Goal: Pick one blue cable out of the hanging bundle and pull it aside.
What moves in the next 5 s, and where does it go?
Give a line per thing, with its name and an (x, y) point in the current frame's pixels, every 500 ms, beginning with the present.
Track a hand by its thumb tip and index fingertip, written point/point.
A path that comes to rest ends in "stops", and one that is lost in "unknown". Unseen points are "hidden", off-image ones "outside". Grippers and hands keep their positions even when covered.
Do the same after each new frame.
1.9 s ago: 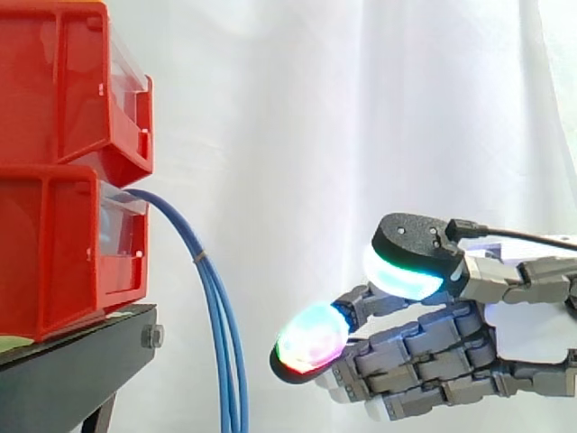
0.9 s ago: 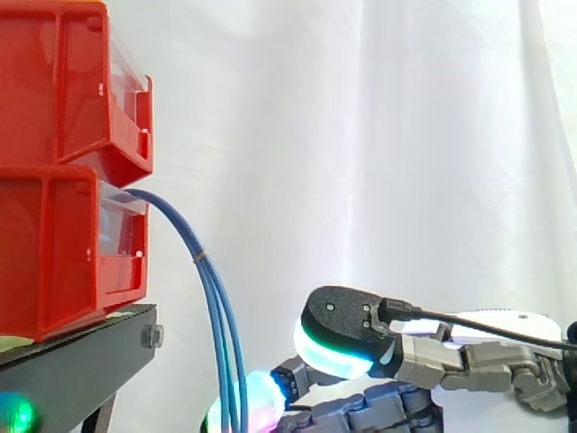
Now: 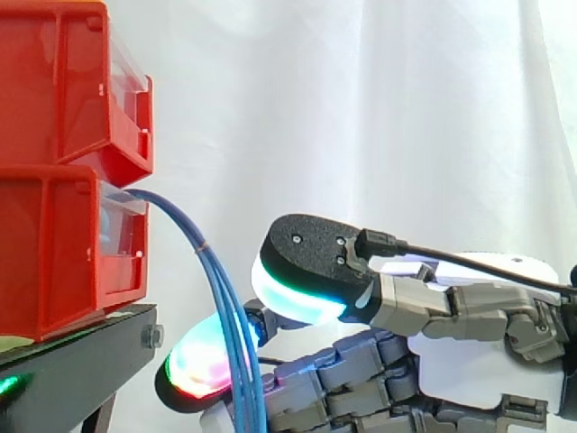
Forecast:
plain blue cable: (220, 280) (236, 271) (251, 256) (244, 260) (249, 256) (271, 241) (279, 235) (278, 235) (279, 234) (281, 231) (287, 224)
blue cable with tan band: (215, 281) (227, 274) (238, 263) (234, 266) (240, 261) (264, 247) (274, 243) (273, 244) (275, 244) (275, 243) (276, 233)
plain blue cable: (225, 280) (242, 271) (245, 262) (244, 262) (252, 256) (274, 241) (283, 235) (282, 235) (282, 234) (287, 230) (293, 223)
five-fingered robot hand: (267, 289)/(189, 359) (247, 247)/(188, 316) (229, 189)/(182, 256) (232, 193)/(181, 260) (242, 197)/(190, 253) (261, 203)/(213, 231) (270, 208)/(221, 222) (273, 213)/(219, 223) (271, 196)/(221, 224) (268, 195)/(228, 225) (272, 194)/(229, 214)

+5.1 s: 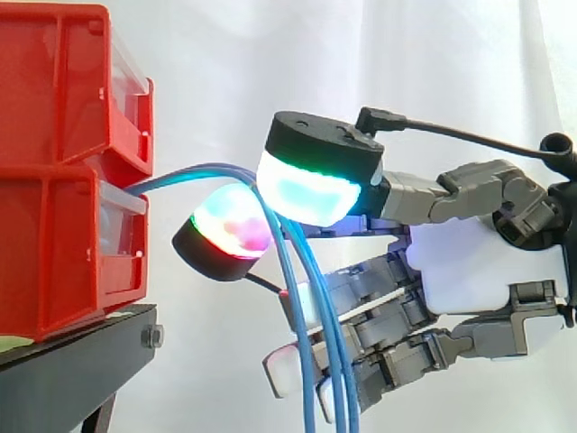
plain blue cable: (288, 222) (293, 222) (294, 231) (295, 231) (294, 234) (314, 217) (329, 201) (327, 201) (327, 212) (328, 224) (332, 232)
blue cable with tan band: (276, 231) (284, 230) (282, 238) (286, 241) (290, 243) (308, 226) (331, 212) (320, 214) (317, 221) (318, 228) (295, 242)
plain blue cable: (294, 222) (295, 221) (299, 229) (298, 231) (299, 232) (318, 217) (333, 203) (331, 202) (331, 211) (331, 222) (335, 231)
five-fingered robot hand: (272, 193)/(229, 211) (269, 180)/(232, 214) (275, 197)/(234, 225) (274, 183)/(239, 233) (277, 197)/(243, 237) (294, 183)/(255, 218) (300, 164)/(269, 206) (316, 185)/(269, 200) (318, 195)/(270, 209) (316, 201)/(273, 221) (321, 212)/(281, 235)

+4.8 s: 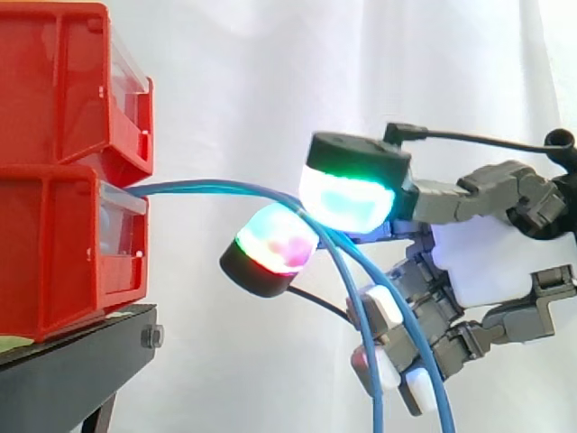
plain blue cable: (328, 231) (337, 235) (346, 238) (343, 243) (340, 248) (327, 261) (339, 235) (352, 219) (365, 209) (377, 198) (379, 195)
blue cable with tan band: (319, 233) (258, 257) (197, 281) (207, 283) (218, 285) stops
plain blue cable: (332, 229) (340, 233) (348, 236) (345, 241) (341, 246) (329, 259) (334, 230) (344, 217) (355, 211) (366, 205) (368, 201)
five-fingered robot hand: (316, 204)/(274, 229) (330, 224)/(292, 243) (344, 244)/(310, 256) (338, 237)/(312, 262) (331, 230)/(313, 268) (334, 257)/(315, 277) (330, 222)/(305, 244) (330, 200)/(308, 228) (331, 186)/(314, 220) (333, 171)/(320, 212) (333, 165)/(321, 204)

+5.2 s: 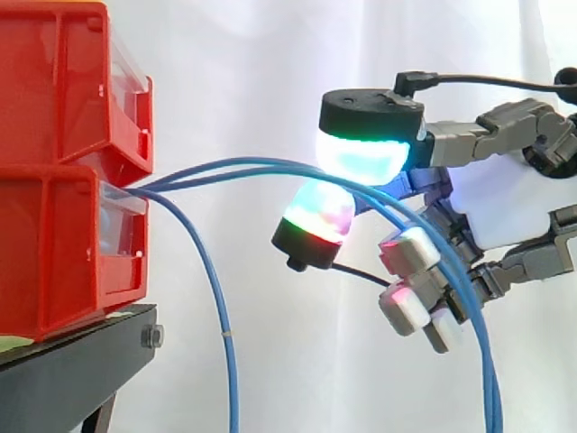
plain blue cable: (379, 194) (350, 186) (360, 192) (370, 198) (380, 204) (402, 179) (353, 231) (359, 124) stops
plain blue cable: (368, 198) (355, 182) (312, 216) (269, 250) (225, 283) (209, 287) stops
five-fingered robot hand: (334, 164)/(319, 200) (335, 157)/(317, 193) (361, 175)/(340, 207) (387, 193)/(363, 222) (413, 211)/(386, 236) (411, 171)/(386, 198) (422, 260)/(386, 285) (377, 121)/(332, 146) stops

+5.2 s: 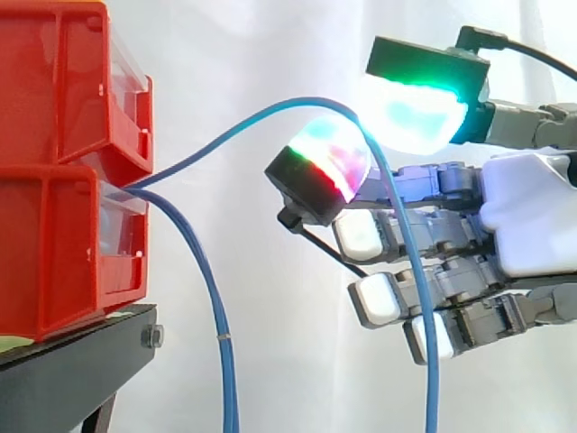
plain blue cable: (361, 126) (361, 127) (362, 128) (367, 138) stops
robot's hand: (423, 178) (432, 176) (432, 176) (438, 174) stops

